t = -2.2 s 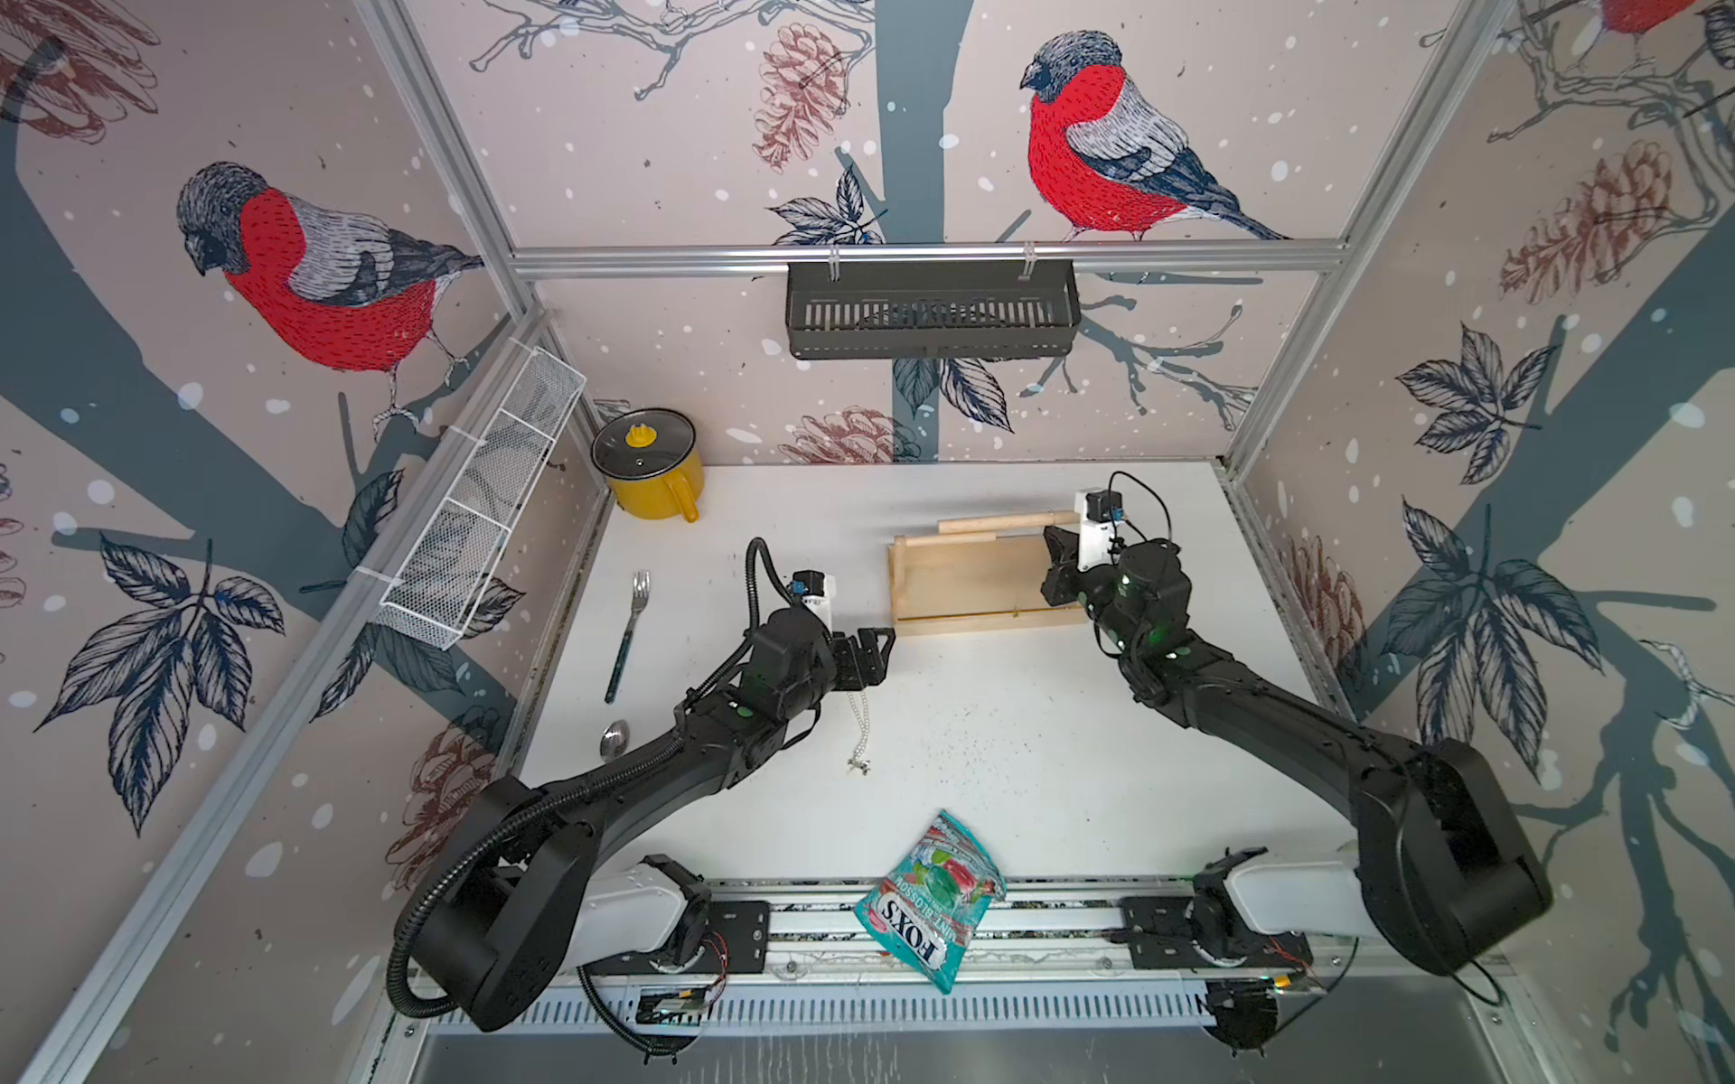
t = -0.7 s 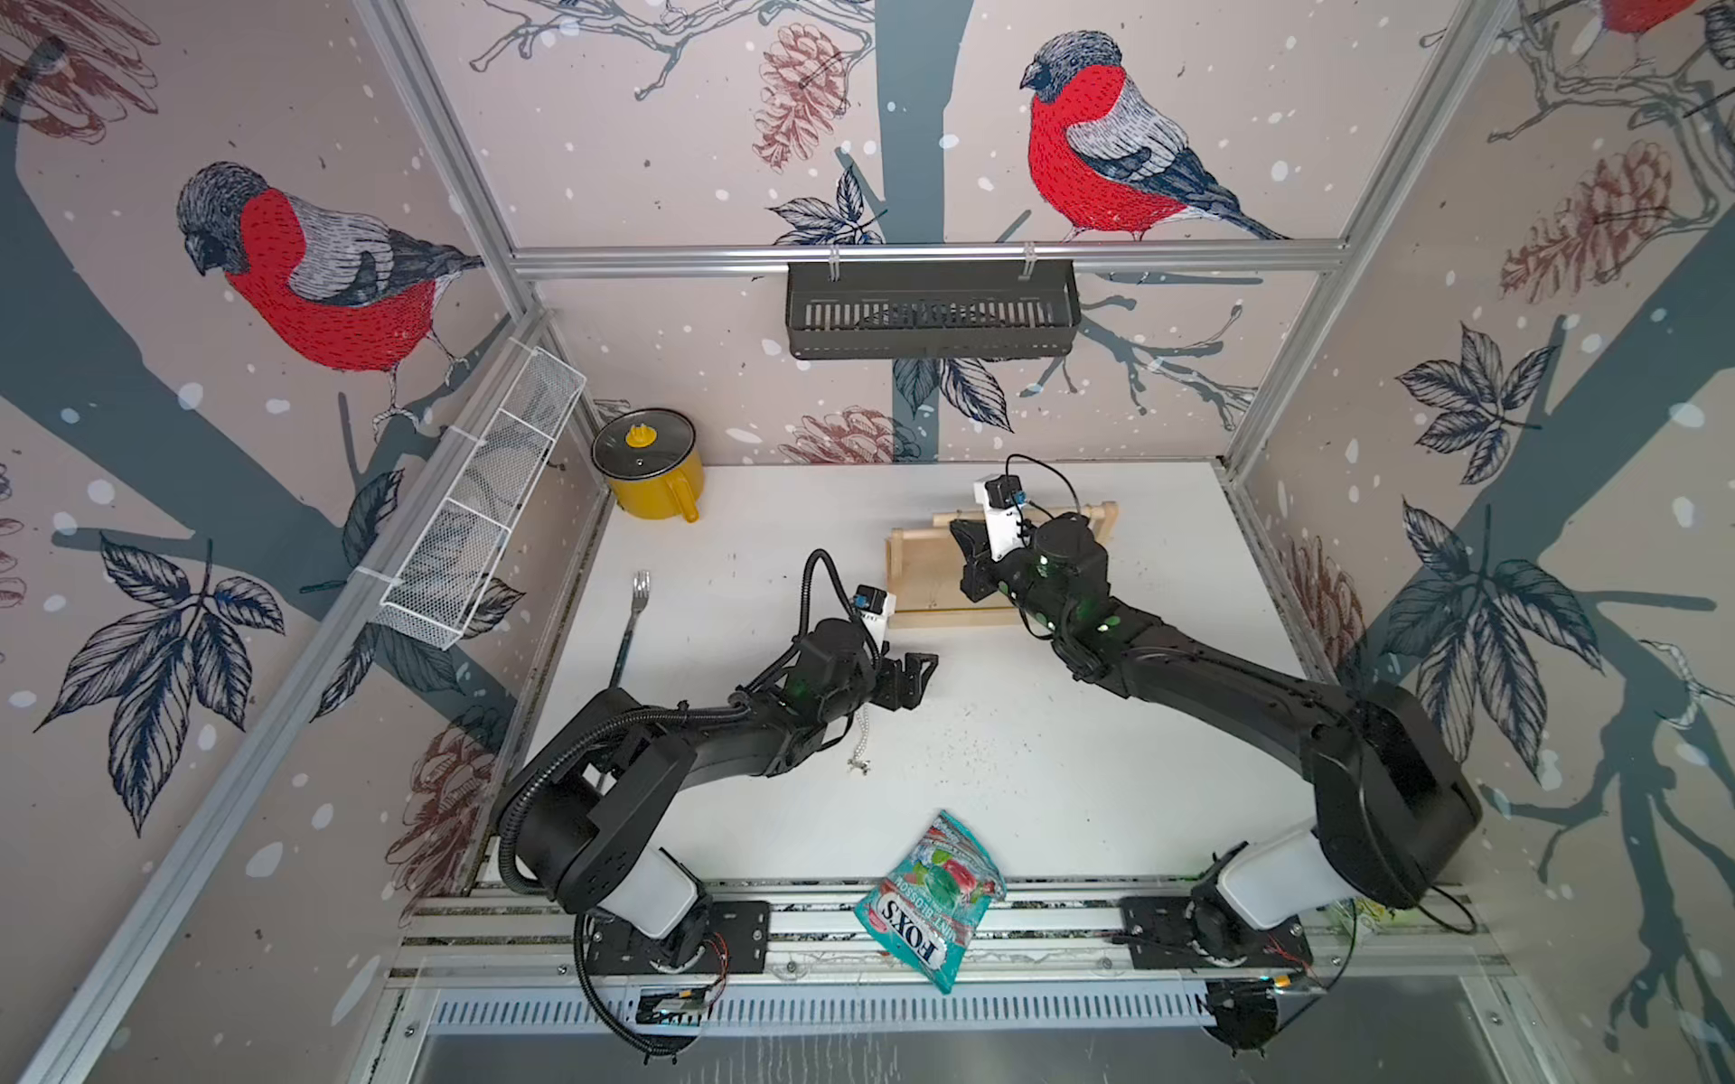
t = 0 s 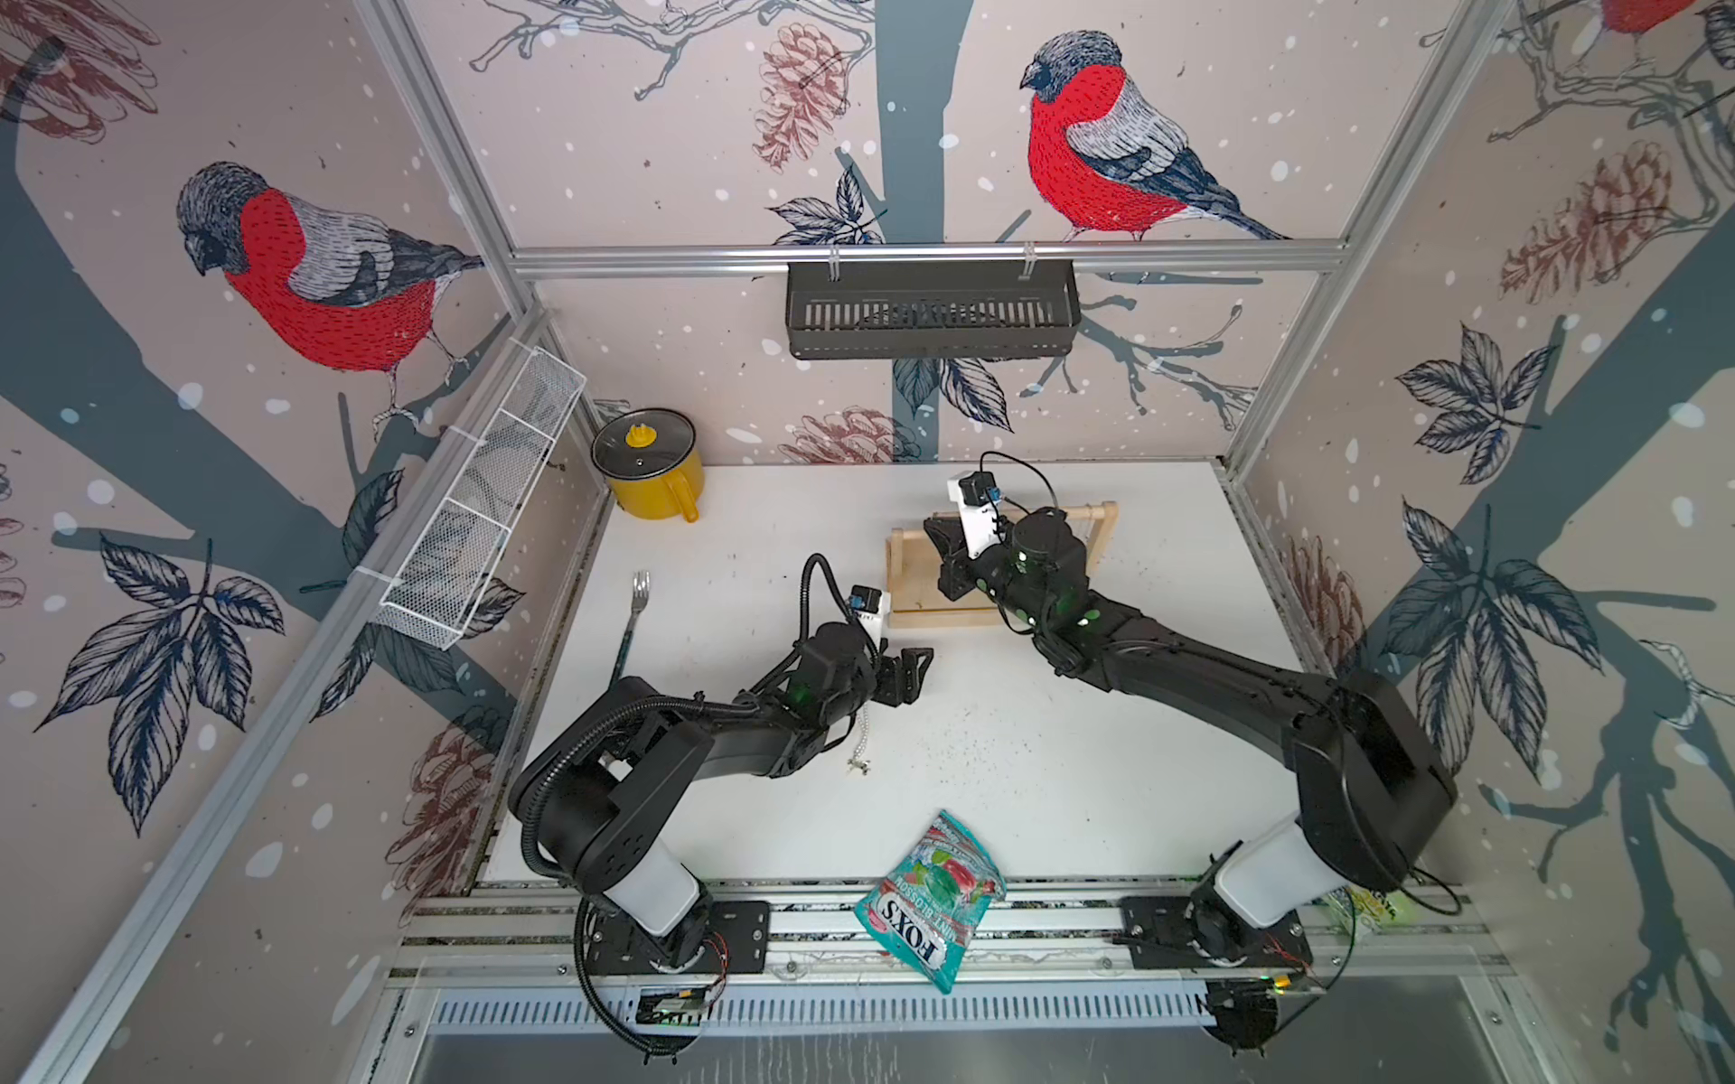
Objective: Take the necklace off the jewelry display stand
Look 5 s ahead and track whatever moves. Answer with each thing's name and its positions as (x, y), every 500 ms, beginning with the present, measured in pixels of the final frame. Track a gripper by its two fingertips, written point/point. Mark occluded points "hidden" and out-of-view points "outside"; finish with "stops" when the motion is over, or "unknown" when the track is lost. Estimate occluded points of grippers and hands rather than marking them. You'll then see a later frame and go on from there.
thin gold necklace: hidden hidden hidden hidden hidden hidden hidden hidden hidden (995, 675) (1017, 734)
robot's left gripper: (889, 642)/(932, 653) (877, 649)/(913, 657) (883, 648)/(913, 656) (902, 638)/(925, 646) (910, 637)/(925, 642) (917, 631)/(930, 637) (912, 629)/(929, 635) (914, 628)/(928, 634) (930, 632)/(932, 633) (997, 688)/(999, 689) (1019, 767)/(1021, 768)
robot's right gripper: (924, 524)/(926, 523) (907, 519)/(909, 518) (910, 530)/(912, 529) (909, 542)/(910, 541) (907, 546)/(908, 545) (908, 546)/(910, 544) (908, 548)/(910, 547) (908, 550)/(910, 549) (917, 548)/(919, 546) (963, 563)/(965, 562) (1003, 627)/(1005, 626)

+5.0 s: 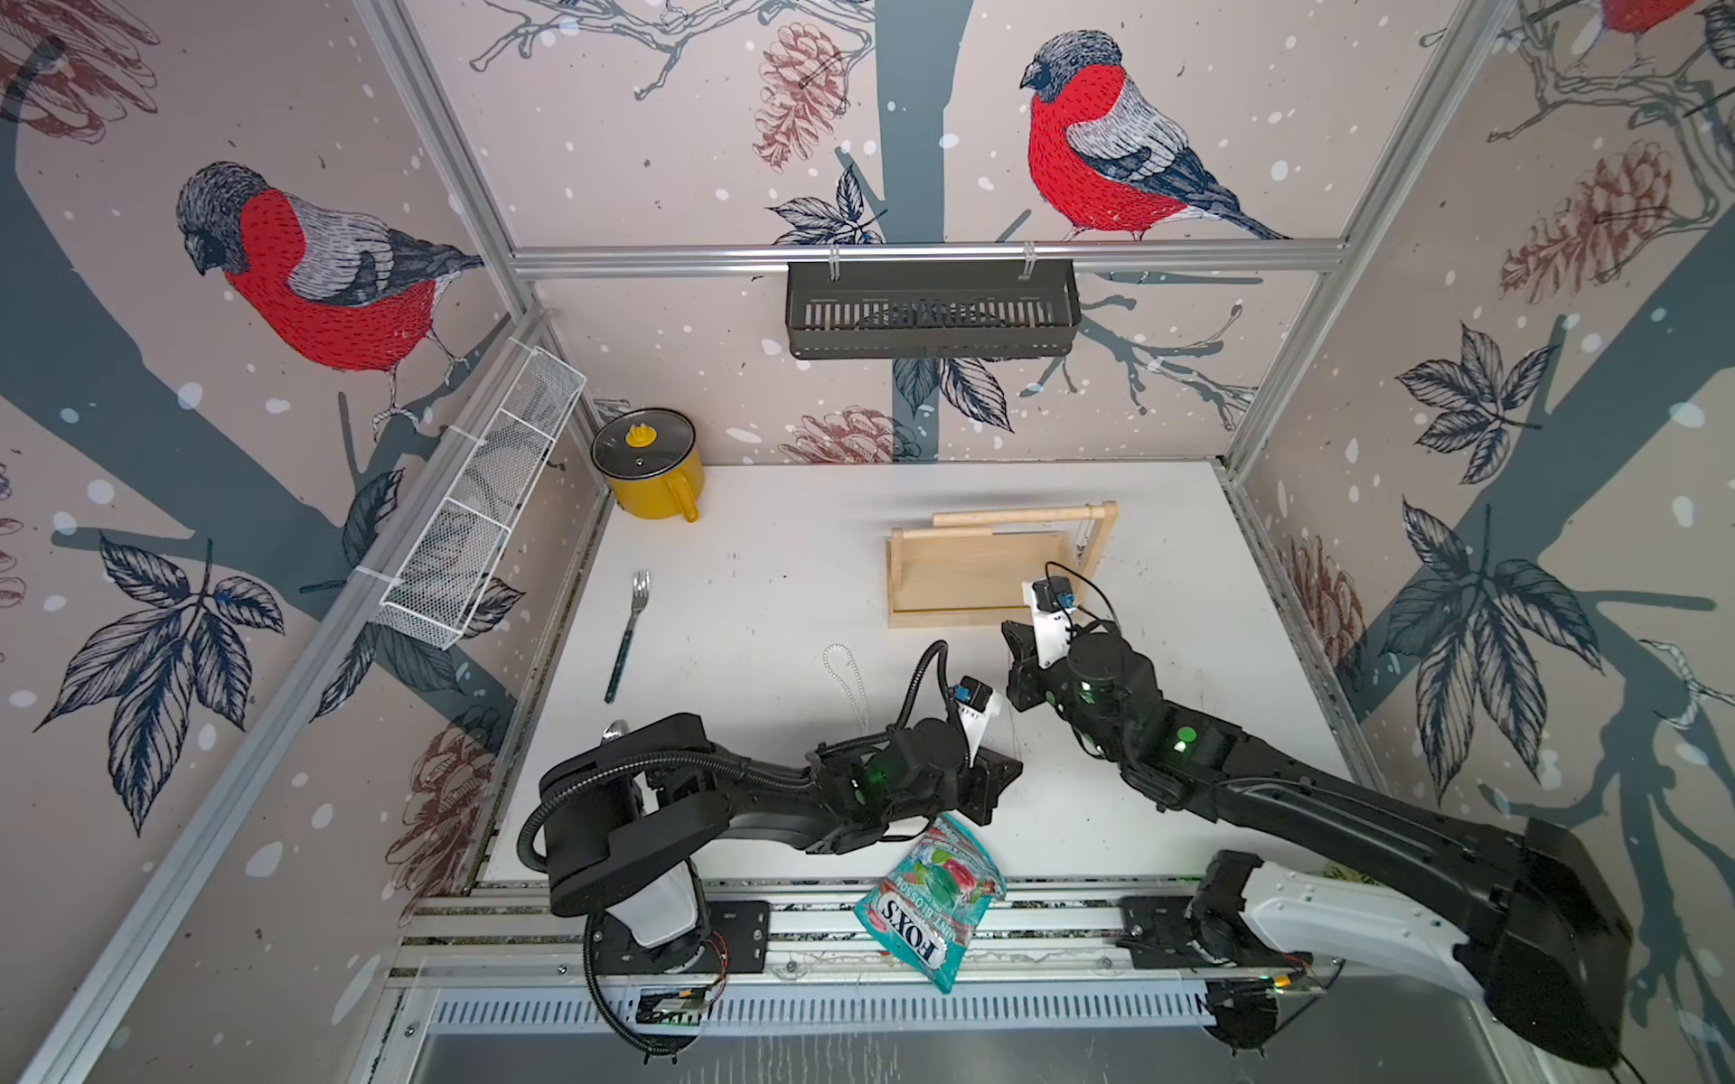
thin gold necklace: (1017, 734) (1003, 748) (999, 737) (996, 728) (991, 719) stops
robot's left gripper: (1019, 767)/(1021, 768) (1000, 789)/(1002, 789) (1001, 775)/(1003, 775) (1000, 766)/(1008, 767) (987, 759)/(1015, 762) (967, 750)/(1025, 756) (930, 740)/(992, 747) (836, 672)/(905, 680) (810, 628)/(881, 632) (822, 632)/(892, 641) (824, 640)/(894, 650)
robot's right gripper: (1003, 627)/(1005, 626) (1005, 651)/(1006, 651) (989, 650)/(991, 649) (979, 653)/(989, 651) (968, 644)/(996, 638) (969, 624)/(1011, 615) (988, 620)/(1032, 612) (1035, 595)/(1085, 590) (1083, 530)/(1123, 531) (1090, 517)/(1106, 518) (1078, 529)/(1089, 529)

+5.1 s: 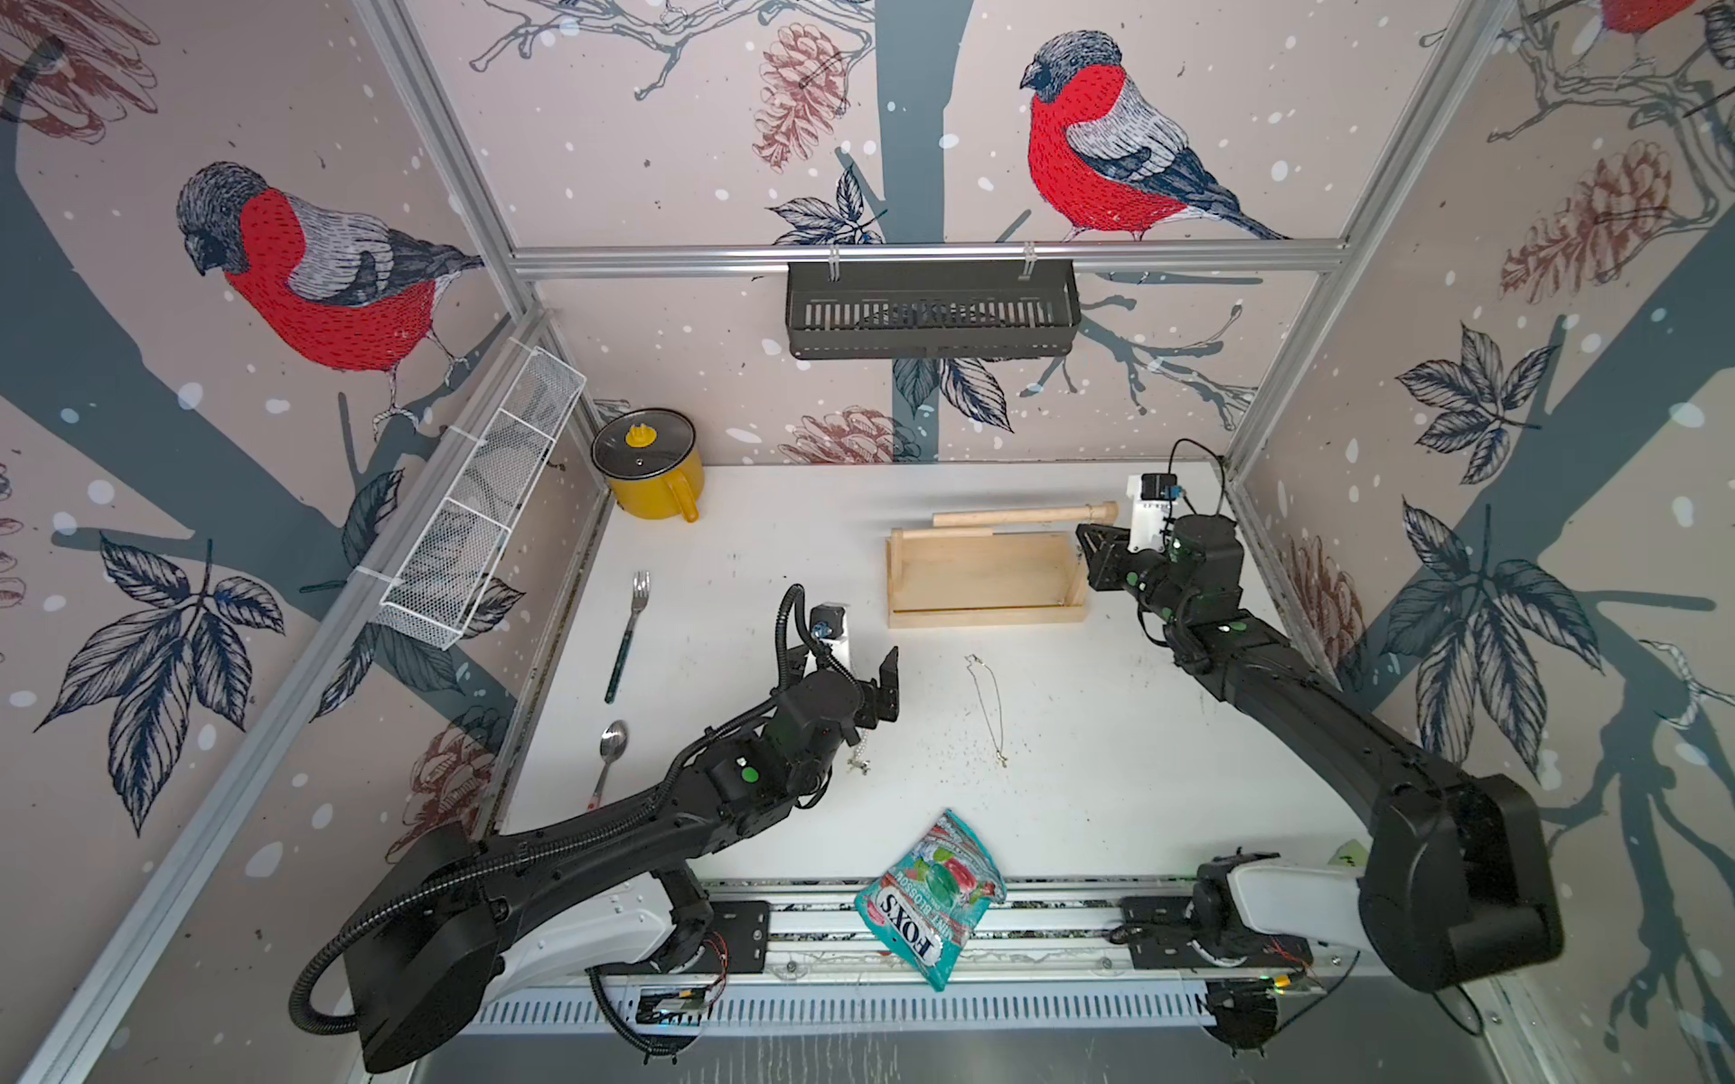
robot's left gripper: (825, 640)/(894, 650) (827, 641)/(896, 653) (831, 644)/(899, 655) (831, 645)/(900, 656) (835, 649)/(903, 662) (844, 649)/(911, 664) (854, 650)/(920, 664) (874, 642)/(936, 650) (875, 640)/(926, 648) (905, 615)/(947, 629) (903, 604)/(934, 612)
robot's right gripper: (1077, 529)/(1087, 529) (1070, 528)/(1077, 528) (1064, 525)/(1082, 525) (1069, 524)/(1078, 525) (1073, 521)/(1074, 521) (1047, 518)/(1049, 518) (1000, 531)/(1002, 530) (952, 534)/(953, 533) (936, 530)/(937, 530) stops

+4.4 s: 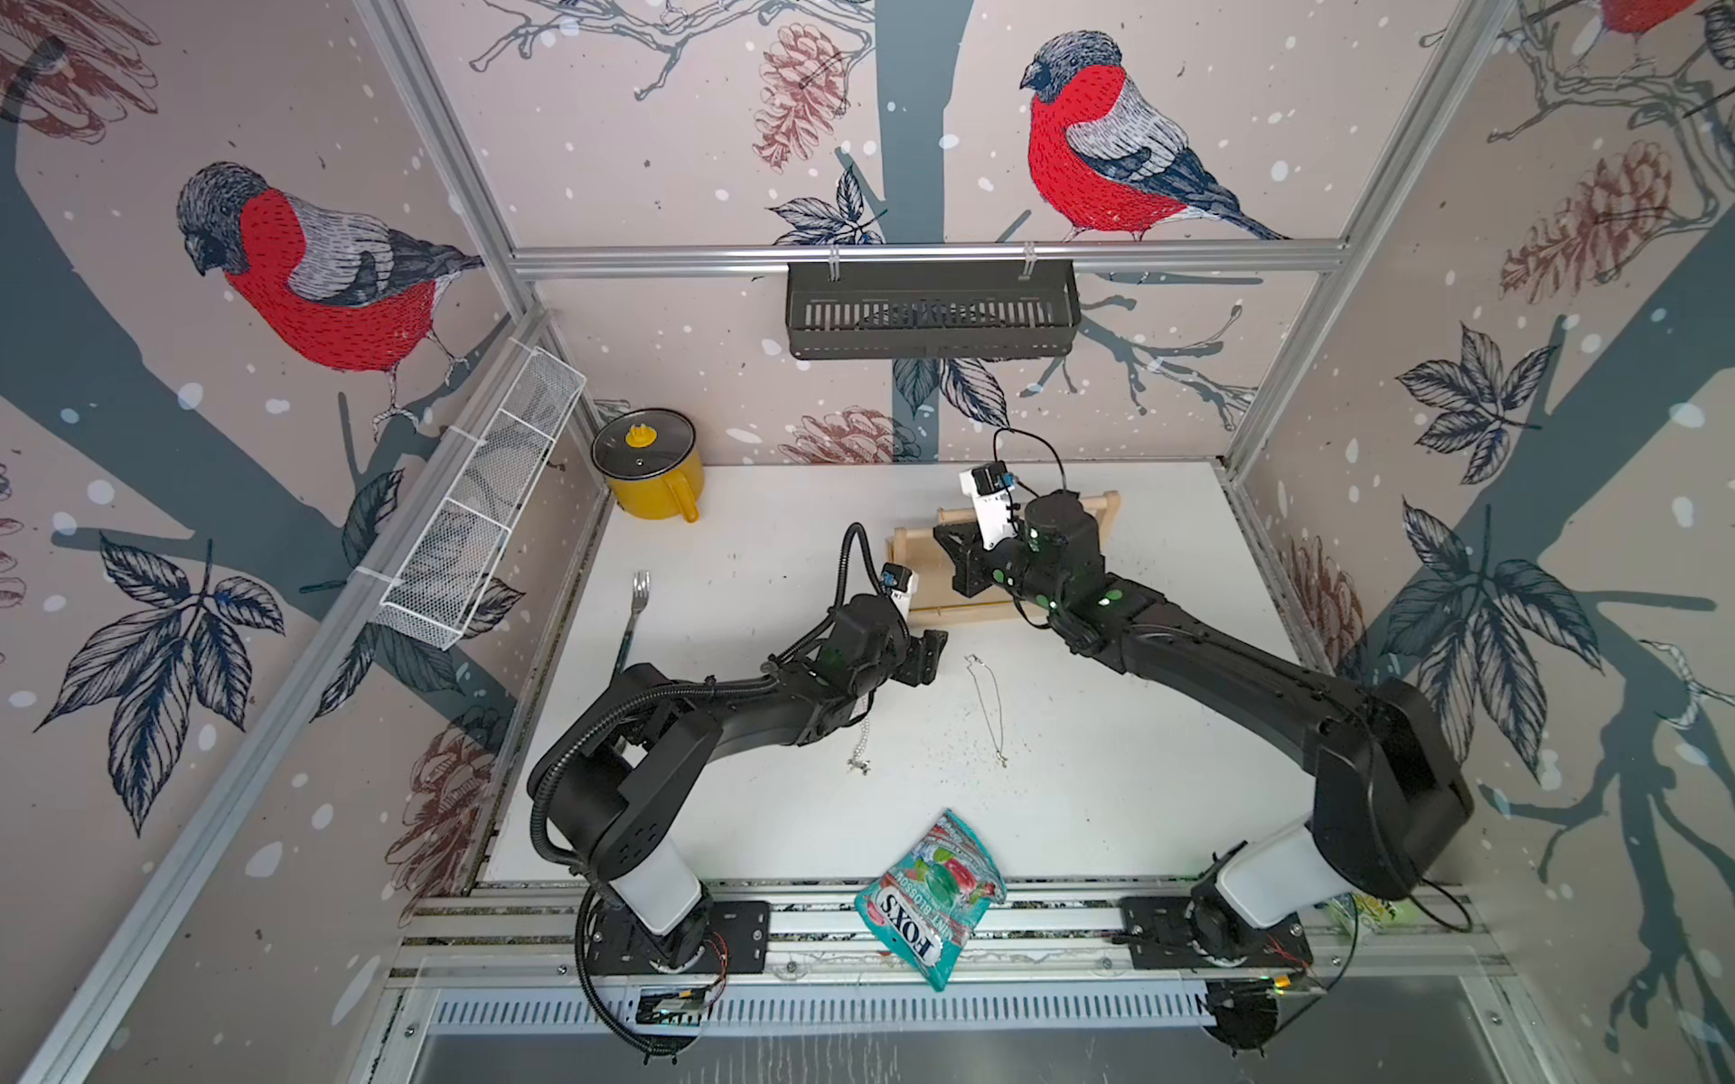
thin silver necklace: hidden hidden hidden hidden hidden hidden hidden hidden (1087, 713) (1097, 732) (1112, 750)
robot's left gripper: (900, 621)/(945, 635) (901, 607)/(938, 617) (918, 607)/(939, 613) (926, 601)/(949, 607) (942, 609)/(946, 609) (939, 622)/(941, 622) (957, 639)/(959, 640) (971, 657)/(973, 658) (1037, 715)/(1040, 717) (1097, 781)/(1100, 782) (1110, 798)/(1112, 799)
robot's right gripper: (934, 532)/(936, 531) (934, 531)/(935, 530) (933, 530)/(934, 529) (932, 528)/(933, 527) (932, 528)/(934, 527) (939, 525)/(941, 525) (939, 529)/(940, 528) (961, 542)/(962, 541) (1046, 592)/(1048, 591) (1125, 649)/(1127, 649) (1141, 665)/(1143, 665)

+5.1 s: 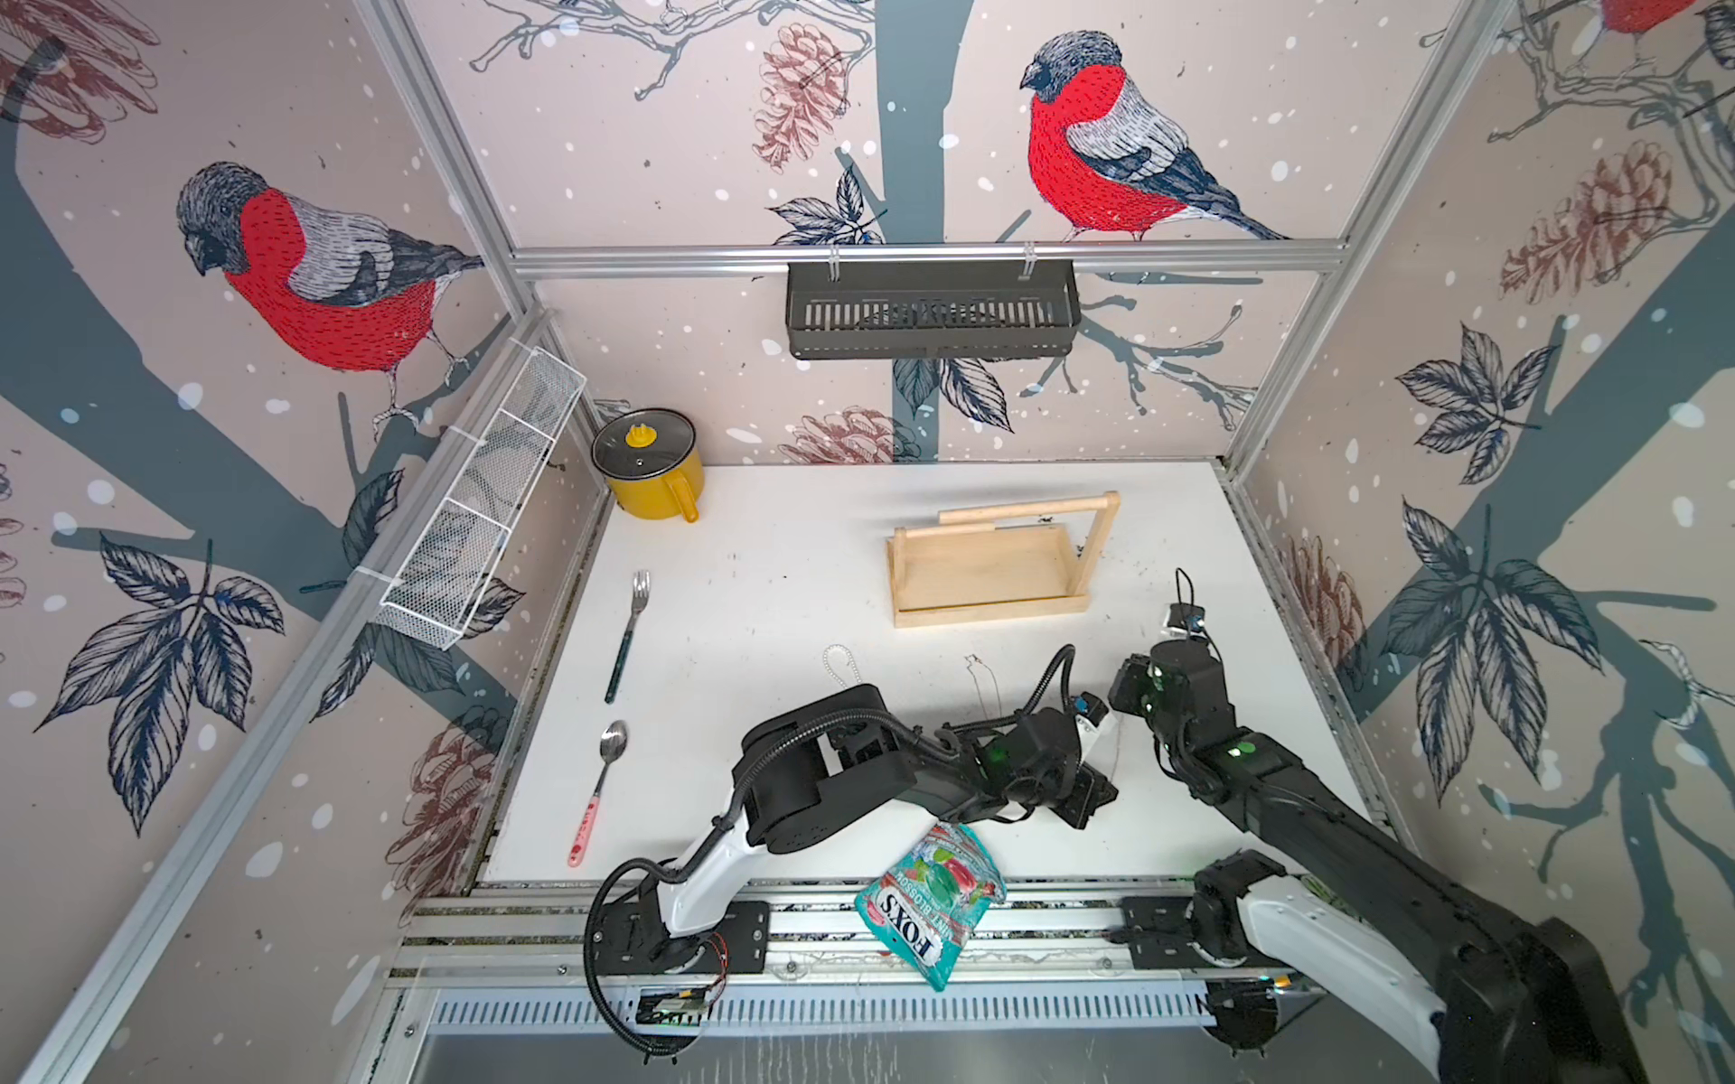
thin silver necklace: (1114, 745) (1106, 730) (1100, 717) stops
robot's left gripper: (1114, 795)/(1116, 796) (1102, 773)/(1106, 774) (1090, 763)/(1110, 766) (1057, 762)/(1087, 766) (991, 735)/(1033, 748) (793, 623)/(868, 618) (652, 636)/(721, 607) (634, 667)/(701, 643) (654, 625)/(722, 609) stops
robot's right gripper: (1133, 659)/(1135, 660) (1103, 647)/(1105, 648) (1074, 636)/(1102, 641) (1076, 614)/(1116, 623) (1078, 649)/(1116, 662) (1130, 636)/(1196, 656) (1154, 627)/(1229, 643) (1157, 620)/(1232, 635) (1162, 597)/(1233, 615) stops

